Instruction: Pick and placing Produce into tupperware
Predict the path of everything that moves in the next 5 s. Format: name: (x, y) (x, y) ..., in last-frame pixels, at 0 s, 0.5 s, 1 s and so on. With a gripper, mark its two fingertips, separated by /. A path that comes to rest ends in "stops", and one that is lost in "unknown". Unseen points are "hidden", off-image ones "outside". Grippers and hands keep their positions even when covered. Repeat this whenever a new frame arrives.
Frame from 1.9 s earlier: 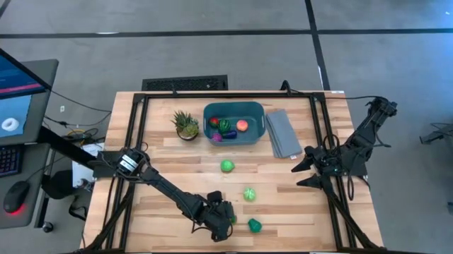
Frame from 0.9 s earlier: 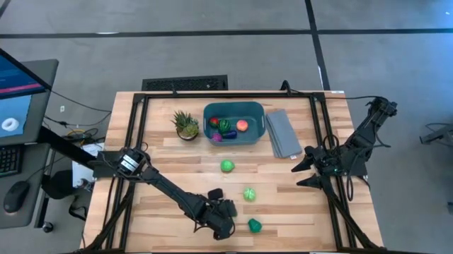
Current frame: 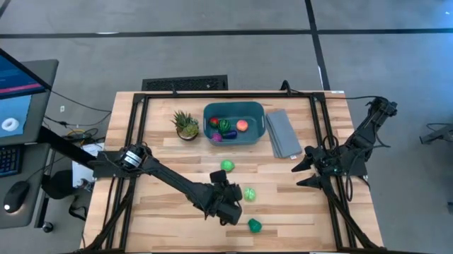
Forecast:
orange toy carrot: hidden hidden (234, 155) hidden hidden hidden hidden hidden hidden hidden (226, 119)
robot's left gripper: (231, 186)/(233, 195) (226, 166)/(229, 174) (230, 147)/(232, 155) (231, 119)/(235, 127) (234, 110)/(238, 117) (228, 110)/(232, 117) (226, 113)/(230, 119) (224, 112)/(229, 120) (232, 113)/(236, 122) (229, 123)/(233, 134) (220, 143)/(224, 155)

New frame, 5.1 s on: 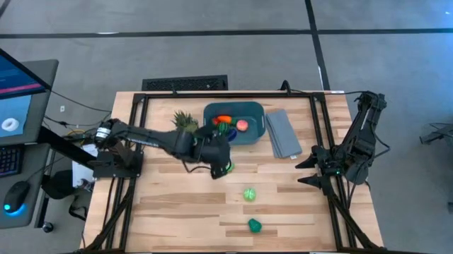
robot's left gripper: (219, 145)/(224, 157) (216, 158)/(223, 170) (235, 157)/(242, 171) (263, 164)/(263, 180) (264, 160)/(257, 175) (246, 150)/(240, 164) (220, 134)/(221, 147) (210, 145)/(215, 151) (216, 151)/(221, 152) (220, 154)/(224, 157) (212, 151)/(221, 156)
robot's right gripper: (298, 180)/(296, 167) (297, 179)/(295, 164) (293, 173)/(293, 160) (289, 164)/(290, 153) (286, 156)/(288, 147) (286, 156)/(288, 147) (286, 156)/(288, 146) (284, 150)/(288, 141) (282, 152)/(287, 142) (278, 158)/(283, 147) (277, 160)/(282, 149)

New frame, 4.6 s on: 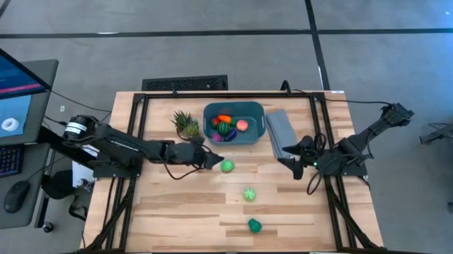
robot's left gripper: (218, 156)/(224, 158) (214, 154)/(223, 158) (216, 158)/(225, 163) (213, 160)/(222, 165) (217, 161)/(227, 166) (217, 159)/(230, 166) (219, 158)/(231, 164) (222, 161)/(234, 168) (226, 163)/(238, 171) (226, 162)/(238, 170) (229, 158)/(241, 166)

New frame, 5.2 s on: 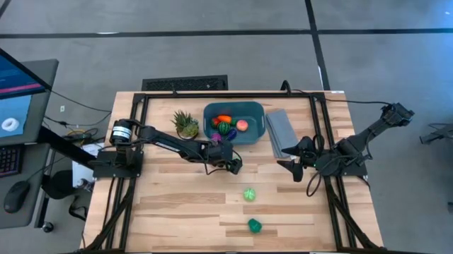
round green toy fruit: (236, 163) (237, 164) (237, 164) (239, 168) (240, 171) (242, 169) (243, 167) (241, 167) stops
robot's left gripper: (229, 158)/(241, 165) (230, 154)/(242, 165) (231, 153)/(240, 167) (235, 159)/(237, 176) (239, 157)/(241, 174) (245, 159)/(248, 176) (245, 157)/(248, 173) (239, 156)/(242, 170) stops

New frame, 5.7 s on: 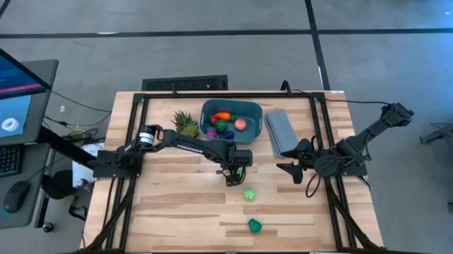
robot's left gripper: (234, 161)/(236, 176) (236, 161)/(237, 176) (238, 161)/(239, 175) (238, 162)/(239, 174) (237, 162)/(239, 174) (236, 162)/(238, 172) (239, 162)/(241, 173) (246, 155)/(247, 167) (238, 137)/(240, 147) (232, 116)/(234, 125) (231, 108)/(234, 117)

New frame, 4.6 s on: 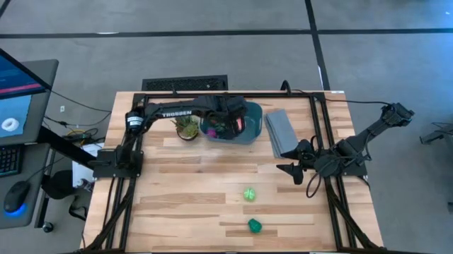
robot's left gripper: (231, 113)/(234, 123) (231, 109)/(234, 118) (232, 113)/(235, 122) (233, 114)/(237, 122) (233, 114)/(237, 123) (233, 113)/(238, 124) (230, 120)/(234, 131) (227, 130)/(229, 144) (207, 143)/(212, 159) (186, 162)/(197, 174) (179, 173)/(189, 182)
robot's right gripper: (277, 166)/(281, 155) (277, 166)/(281, 154) (277, 165)/(281, 154) (277, 165)/(281, 154) (277, 165)/(281, 154) (277, 165)/(281, 154) (277, 167)/(281, 156) (279, 175)/(281, 164) (277, 175)/(279, 163) (276, 194)/(271, 177) (267, 191)/(259, 176)

